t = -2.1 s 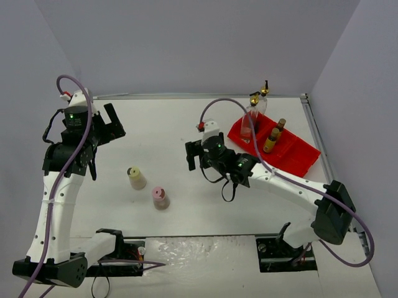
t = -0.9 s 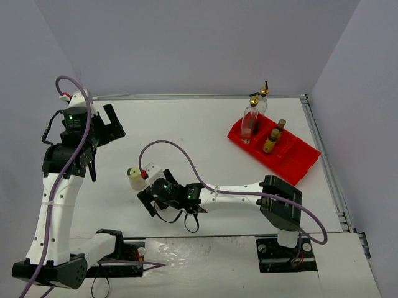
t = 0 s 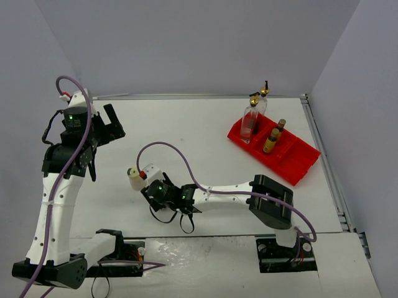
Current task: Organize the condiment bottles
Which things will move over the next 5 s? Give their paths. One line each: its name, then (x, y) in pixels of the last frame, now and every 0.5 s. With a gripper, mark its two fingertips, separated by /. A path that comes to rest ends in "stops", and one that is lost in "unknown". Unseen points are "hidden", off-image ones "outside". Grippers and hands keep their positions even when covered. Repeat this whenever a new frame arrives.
robot's left gripper: (97, 133)/(121, 125) (97, 133)/(121, 125) (97, 135)/(122, 127) (98, 135)/(122, 127) (101, 135)/(125, 127) (105, 134)/(128, 127) (106, 127)/(129, 120) stops
robot's right gripper: (152, 201)/(161, 193) (154, 199)/(162, 192) (175, 168)/(185, 163) (274, 134)/(285, 139) (298, 143)/(307, 150) (300, 142)/(308, 150) (305, 147)/(312, 154) (301, 149)/(308, 156) (299, 149)/(306, 155) (297, 145)/(310, 158) (298, 138)/(313, 152)

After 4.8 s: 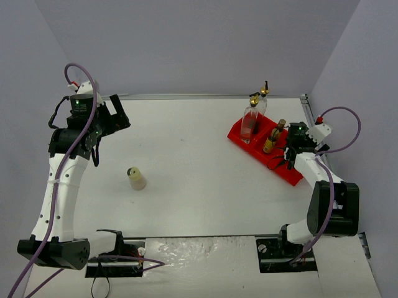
robot's left gripper: (105, 126)/(128, 118) (104, 128)/(128, 120) (99, 133)/(123, 124) (88, 133)/(112, 122) (81, 133)/(104, 120) (77, 132)/(101, 118) stops
robot's right gripper: (298, 141)/(312, 155) (274, 133)/(293, 145) (171, 149)/(190, 142) (139, 162)/(156, 150) (125, 172)/(141, 158) (120, 173)/(135, 159) (122, 177)/(136, 164) (125, 180)/(138, 169) (126, 184)/(138, 173) (128, 181)/(138, 172) (131, 177)/(138, 170)

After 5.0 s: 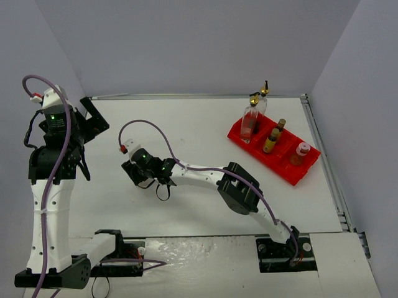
robot's left gripper: (78, 132)/(102, 118) (80, 132)/(104, 119) (81, 133)/(104, 119) (86, 132)/(109, 119) (90, 134)/(112, 121) stops
robot's right gripper: (130, 177)/(138, 170) (152, 165)/(161, 159) (244, 130)/(255, 134) (273, 144)/(282, 151) (293, 151)/(302, 159) (293, 154)/(301, 162) (291, 154)/(299, 162) (289, 157)/(297, 164) (289, 157)/(297, 164) (289, 155)/(301, 166) (288, 152)/(302, 165)

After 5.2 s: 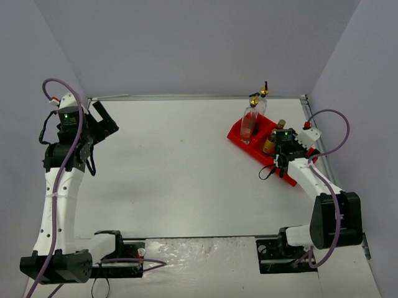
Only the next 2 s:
robot's left gripper: (93, 133)/(115, 121) (93, 133)/(115, 121) (104, 132)/(125, 122) (117, 125)/(140, 120) (117, 124)/(141, 119)
robot's right gripper: (289, 147)/(304, 160) (291, 138)/(308, 152) (230, 114)/(255, 120) (222, 106)/(249, 109) (227, 105)/(254, 108)

